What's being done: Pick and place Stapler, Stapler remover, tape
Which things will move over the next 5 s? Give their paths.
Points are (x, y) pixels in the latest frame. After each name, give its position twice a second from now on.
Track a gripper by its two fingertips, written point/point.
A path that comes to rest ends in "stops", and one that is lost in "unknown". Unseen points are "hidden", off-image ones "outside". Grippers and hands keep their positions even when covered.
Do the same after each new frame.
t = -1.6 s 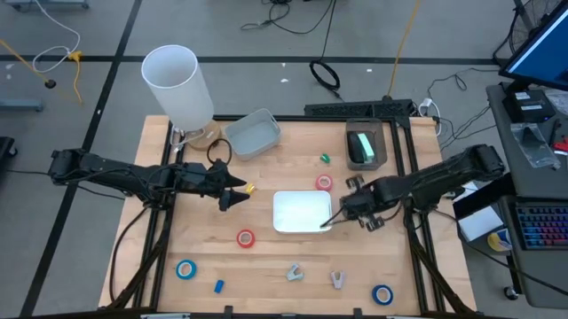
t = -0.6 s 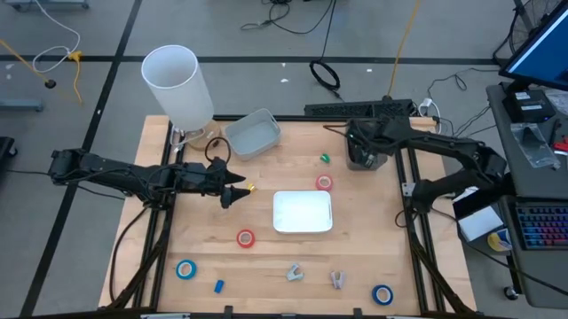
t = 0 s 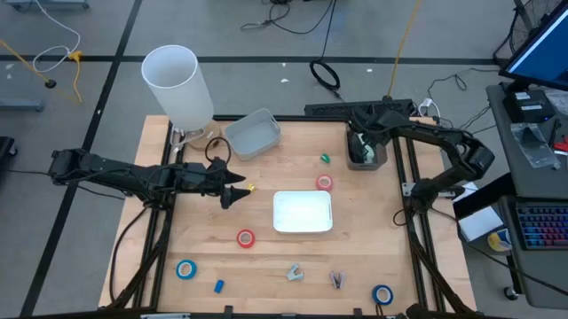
robot's right gripper: (373, 137)/(376, 134) (373, 136)/(377, 132) (371, 135)/(376, 130) (348, 145)/(353, 140) (325, 149)/(328, 142) (326, 157)/(329, 151) (320, 160)/(324, 151) (322, 162)/(327, 153) (323, 164)/(326, 156) (322, 159)/(324, 156) (336, 138)/(338, 135)

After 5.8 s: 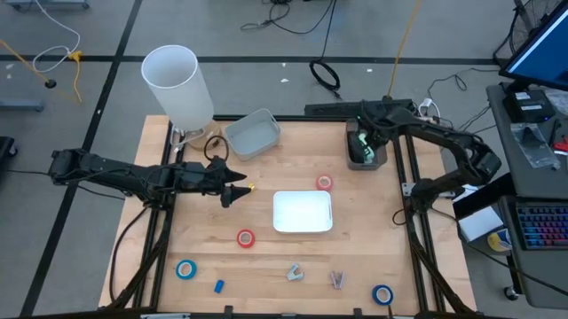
robot's right gripper: (373, 143)/(376, 141) (373, 149)/(377, 145) (372, 149)/(378, 145) (369, 148)/(375, 144) (372, 139)/(376, 136) (372, 135)/(377, 132) (372, 132)/(377, 129) (372, 132)/(377, 129) (372, 132)/(377, 129) (371, 129)/(375, 126) (365, 133)/(370, 130)

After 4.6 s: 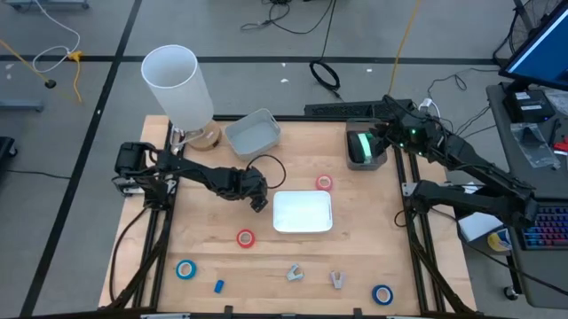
small yellow stapler: hidden hidden hidden hidden hidden (278, 174) (278, 181) (278, 194) (277, 199) stops
robot's left gripper: (247, 184)/(260, 197) (247, 189)/(256, 198) (248, 192)/(252, 197) (251, 195)/(253, 197) (271, 179)/(274, 182) (281, 173)/(283, 175) (283, 178)/(284, 180) (284, 193)/(285, 194) (283, 198)/(284, 200) stops
robot's right gripper: (369, 129)/(374, 126) (365, 133)/(370, 130) (364, 129)/(368, 126) (363, 128)/(368, 125) (344, 143)/(344, 138) (315, 169)/(314, 162) (301, 181)/(300, 172) (292, 192)/(289, 178) (283, 201)/(278, 188) (281, 207)/(276, 195) (279, 207)/(275, 197)

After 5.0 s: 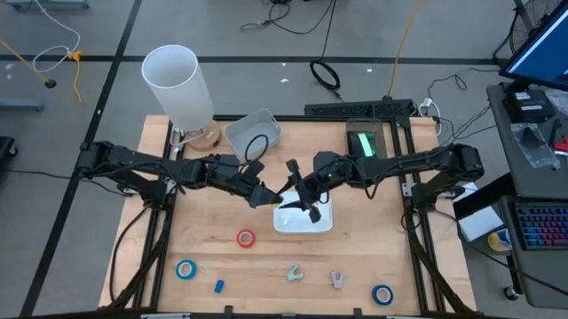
small yellow stapler: (277, 202) (277, 202) (277, 202) (278, 200) (291, 190) (318, 163) hidden hidden hidden hidden hidden
robot's right gripper: (279, 207)/(275, 197) (277, 205)/(275, 201) (276, 203)/(274, 198) (277, 203)/(275, 199) (289, 194)/(288, 190) (328, 152)/(329, 148) (363, 136)/(365, 132) (374, 145)/(377, 143) (376, 149)/(380, 146) stops

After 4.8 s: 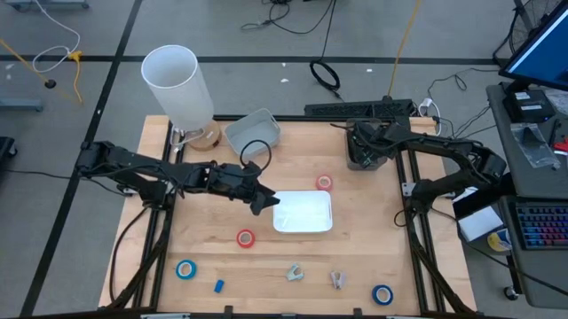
robot's left gripper: (276, 194)/(281, 202) (269, 205)/(274, 215) (252, 228)/(258, 237) (225, 259)/(235, 264) (222, 277)/(234, 281) (211, 283)/(225, 286) (211, 286)/(224, 288) (207, 287)/(221, 290) (212, 288)/(218, 289) (229, 276)/(233, 277) (258, 246)/(261, 247)
robot's right gripper: (374, 149)/(381, 144) (369, 152)/(375, 148) (360, 146)/(367, 143) (359, 137)/(365, 134) (363, 126)/(368, 120) (370, 129)/(374, 123) (373, 134)/(377, 129) (372, 133)/(375, 129) (372, 133)/(375, 129) (372, 133)/(375, 129) (359, 162)/(356, 153)

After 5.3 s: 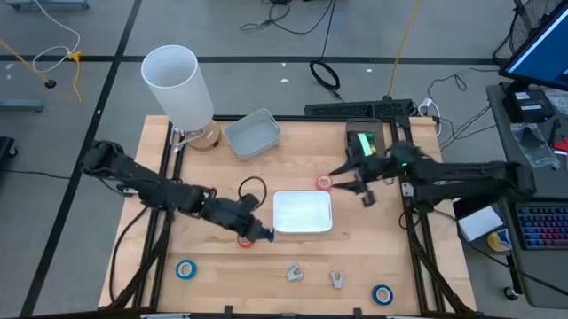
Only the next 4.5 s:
small blue stapler: (272, 235) (274, 225) (275, 220) (274, 222) stops
robot's left gripper: (273, 236)/(275, 237) (276, 225)/(278, 226) (277, 220)/(278, 221) (276, 222)/(277, 223) (275, 225)/(276, 226) (275, 225)/(276, 226) (275, 224)/(276, 226) (274, 225)/(275, 227) (275, 223)/(276, 226) (273, 217)/(275, 221)
robot's right gripper: (332, 184)/(329, 175) (304, 203)/(301, 194) (287, 213)/(282, 205) (278, 223)/(271, 211) (276, 224)/(268, 212) (275, 231)/(266, 221) (273, 230)/(267, 222) (271, 227)/(268, 224) (272, 225)/(269, 222) (275, 221)/(273, 218)

